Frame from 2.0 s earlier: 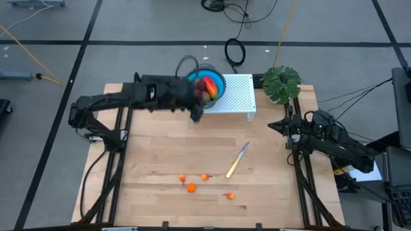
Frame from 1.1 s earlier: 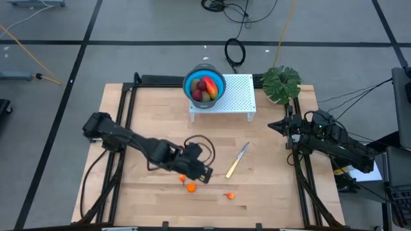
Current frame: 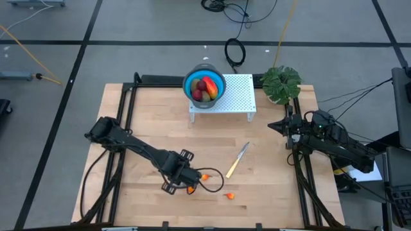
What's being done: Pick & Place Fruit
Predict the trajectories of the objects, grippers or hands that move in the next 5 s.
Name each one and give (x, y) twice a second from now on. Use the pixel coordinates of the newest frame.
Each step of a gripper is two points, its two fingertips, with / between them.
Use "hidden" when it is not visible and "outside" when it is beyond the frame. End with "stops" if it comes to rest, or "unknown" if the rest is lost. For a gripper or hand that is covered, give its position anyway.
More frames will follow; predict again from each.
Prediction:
small red-orange cherry: hidden hidden hidden hidden hidden hidden hidden (247, 157) (247, 150) (234, 163) (249, 135)
robot's left gripper: (183, 170)/(180, 176) (188, 173)/(179, 181) (187, 174)/(179, 179) (186, 177)/(181, 179) (186, 170)/(183, 173) (188, 159)/(188, 163) (203, 163)/(207, 164) (247, 158)/(249, 160) (251, 148)/(249, 152) (237, 162)/(232, 168) (251, 133)/(252, 137)

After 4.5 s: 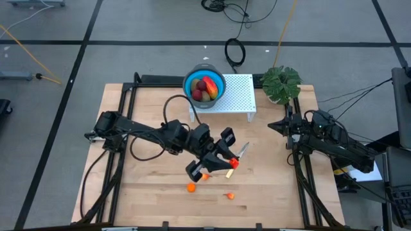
small red-orange cherry: (234, 163) (249, 135) (236, 107) (222, 79) (218, 79) (215, 80) stops
robot's left gripper: (237, 162)/(232, 168) (251, 133)/(252, 137) (238, 100)/(242, 104) (221, 77)/(225, 80) (213, 80)/(218, 85) (213, 83)/(218, 87) (226, 123)/(228, 127) (224, 160)/(224, 160) (218, 180)/(219, 181) (206, 176)/(208, 180) (205, 173)/(210, 185)

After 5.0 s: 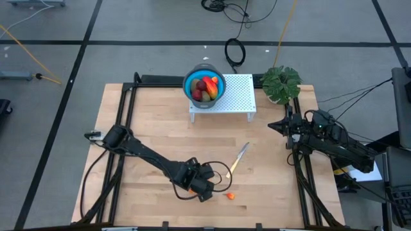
small red-orange cherry: hidden hidden hidden hidden hidden hidden (241, 145) (244, 133) (230, 106) (237, 118) (240, 124)
robot's left gripper: (205, 173)/(210, 185) (206, 168)/(210, 180) (205, 170)/(208, 180) (205, 174)/(207, 181) (208, 173)/(209, 176) (218, 161)/(220, 165) (247, 144)/(248, 148) (250, 135)/(249, 140) (234, 104)/(232, 106) (241, 114)/(240, 118) (244, 121)/(246, 125)

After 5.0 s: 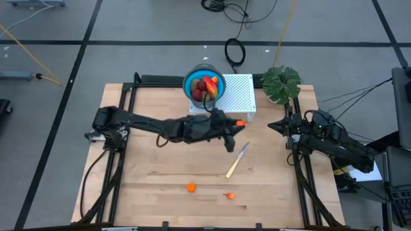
small red-orange cherry: (240, 124) hidden hidden hidden hidden hidden (193, 92) stops
robot's left gripper: (244, 121)/(246, 125) (210, 82)/(214, 86) (193, 74)/(197, 76) (192, 82)/(196, 84) (191, 84)/(195, 86) (189, 83)/(196, 86) (198, 111)/(203, 116) (198, 130)/(200, 133) (199, 141)/(199, 141) (186, 136)/(186, 137) (173, 135)/(173, 136)
robot's right gripper: (268, 125)/(268, 125) (268, 125)/(268, 125) (268, 125)/(268, 125) (268, 125)/(268, 125) (268, 125)/(268, 125) (268, 125)/(268, 125) (270, 136)/(270, 136) (267, 141)/(267, 141) (252, 145)/(252, 145) (240, 155)/(240, 155) (231, 183)/(231, 183)

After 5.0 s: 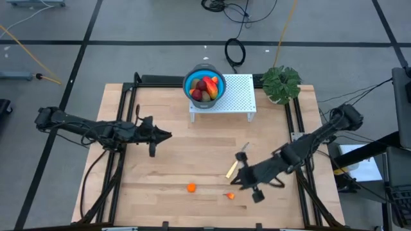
small red-orange cherry: (231, 196) hidden hidden hidden hidden (231, 196) (231, 196) (230, 195) (226, 182) (220, 162) (214, 141)
robot's right gripper: (231, 183)/(231, 183) (230, 204)/(230, 204) (232, 202)/(230, 196) (231, 201)/(228, 192) (229, 199)/(228, 191) (232, 199)/(230, 191) (232, 199)/(231, 190) (231, 196)/(230, 191) (226, 193)/(225, 189) (212, 172)/(211, 168) (212, 144)/(212, 138)

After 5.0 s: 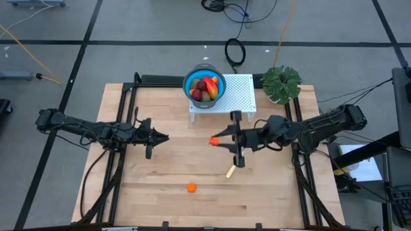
small red-orange cherry: (214, 141) (213, 120) (212, 99) (211, 82) (209, 78) (209, 83) (209, 88) (212, 94) stops
robot's right gripper: (212, 144)/(212, 138) (210, 127)/(211, 121) (212, 101)/(213, 97) (207, 81)/(210, 77) (209, 82)/(211, 79) (209, 92)/(211, 89) (209, 93)/(211, 89) (209, 93)/(212, 88) (216, 102)/(216, 101) (239, 125)/(239, 125) (258, 125)/(258, 125)

